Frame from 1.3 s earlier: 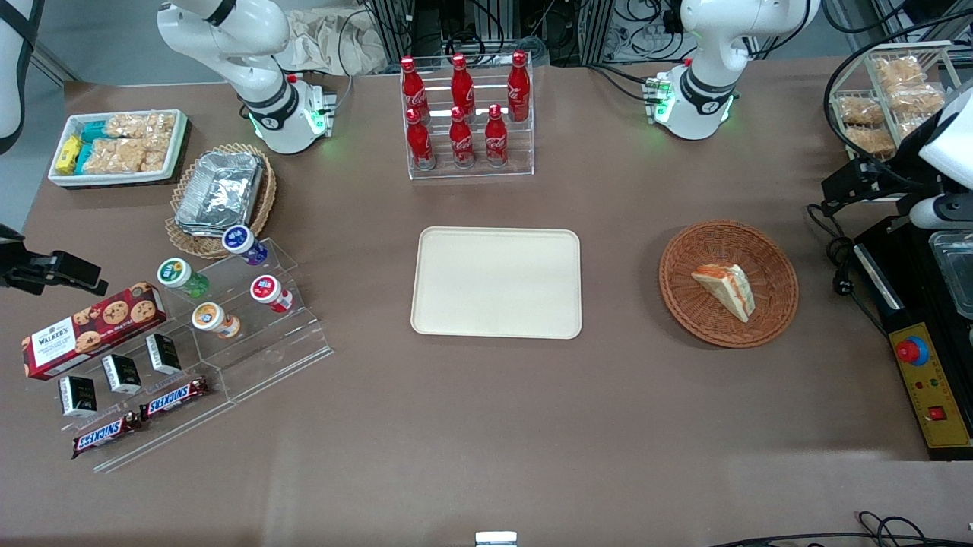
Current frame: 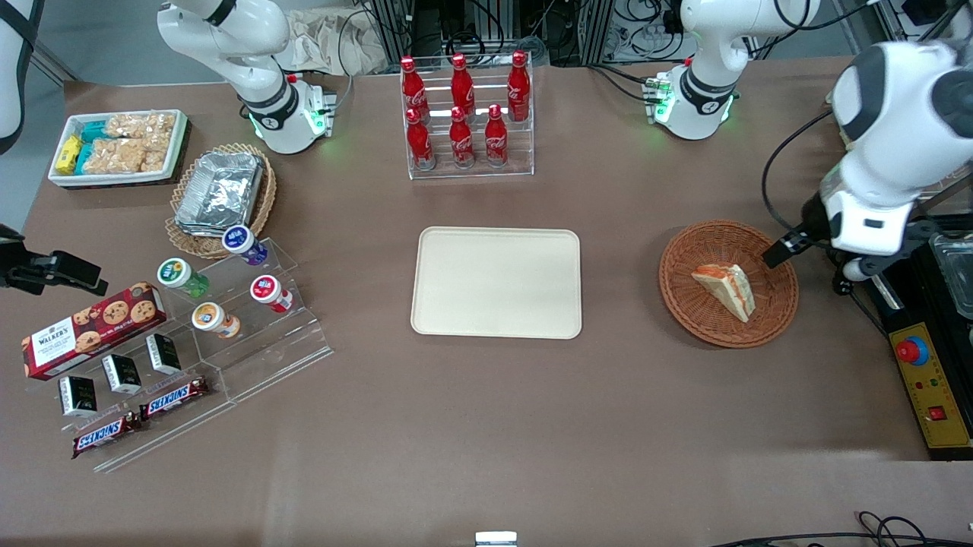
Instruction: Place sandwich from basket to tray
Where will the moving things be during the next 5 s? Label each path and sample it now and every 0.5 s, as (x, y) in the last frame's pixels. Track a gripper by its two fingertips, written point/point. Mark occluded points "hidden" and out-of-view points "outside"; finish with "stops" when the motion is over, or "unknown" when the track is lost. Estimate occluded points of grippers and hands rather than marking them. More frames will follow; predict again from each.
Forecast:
triangular wrapped sandwich: (728, 287) (728, 287) (728, 287) (728, 287) (728, 287) (738, 290) (750, 273) (701, 253) (641, 249) (584, 276) (569, 285)
gripper: (770, 265)/(809, 239) (747, 269)/(779, 242) (730, 282)/(757, 254) (717, 282)/(741, 255) (717, 285)/(732, 268) (729, 287)/(737, 277) (743, 265)/(750, 259) (721, 233)/(731, 228) (621, 221)/(632, 219) (570, 254)/(580, 254) (559, 272)/(568, 271)

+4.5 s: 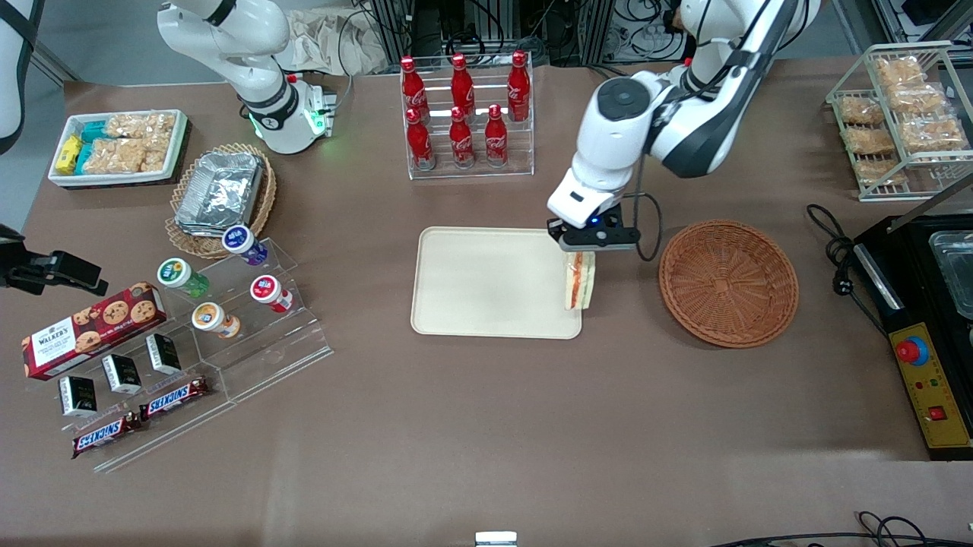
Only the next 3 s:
triangular wrapped sandwich: (579, 278) (569, 286) (558, 294) stops
gripper: (570, 255)/(580, 255) (559, 272)/(568, 271) (552, 275)/(561, 274) (539, 275)/(562, 275) (529, 277)/(569, 274) (541, 267)/(585, 253) (632, 243)/(689, 228)

